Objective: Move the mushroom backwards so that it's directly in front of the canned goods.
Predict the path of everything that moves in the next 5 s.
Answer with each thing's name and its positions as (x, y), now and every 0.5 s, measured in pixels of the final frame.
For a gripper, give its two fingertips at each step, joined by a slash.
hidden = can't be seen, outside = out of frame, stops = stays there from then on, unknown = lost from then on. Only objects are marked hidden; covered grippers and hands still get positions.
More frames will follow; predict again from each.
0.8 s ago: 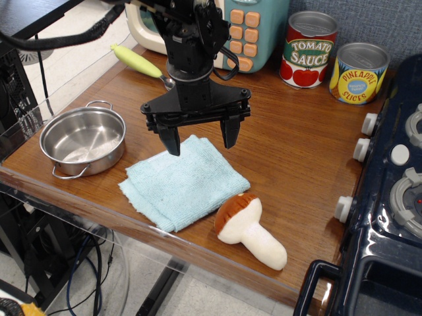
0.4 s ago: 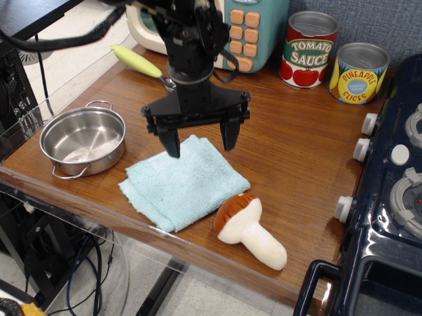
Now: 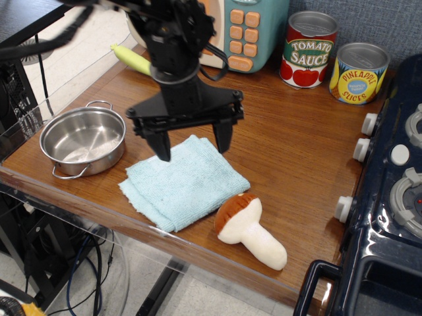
plush mushroom with brown cap: (249, 230) (249, 230) (249, 230) (250, 229) (250, 226) (251, 164) (270, 113) (288, 103) (301, 99) (305, 102) (306, 103)
black robot gripper: (166, 161)/(223, 153) (182, 187)/(242, 186) (199, 213)/(260, 220) (215, 223)/(261, 230) (223, 219)/(253, 224) (223, 162)/(252, 162) (244, 113)/(272, 111) (267, 104)/(291, 102) (278, 100)/(308, 98) (272, 100)/(314, 97) (268, 87)/(314, 82)

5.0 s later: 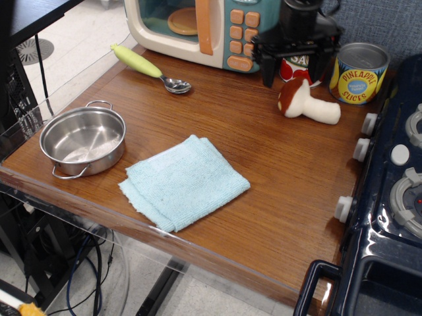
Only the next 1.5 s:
black robot gripper: (268, 87)/(314, 82) (258, 75)/(307, 70) stops

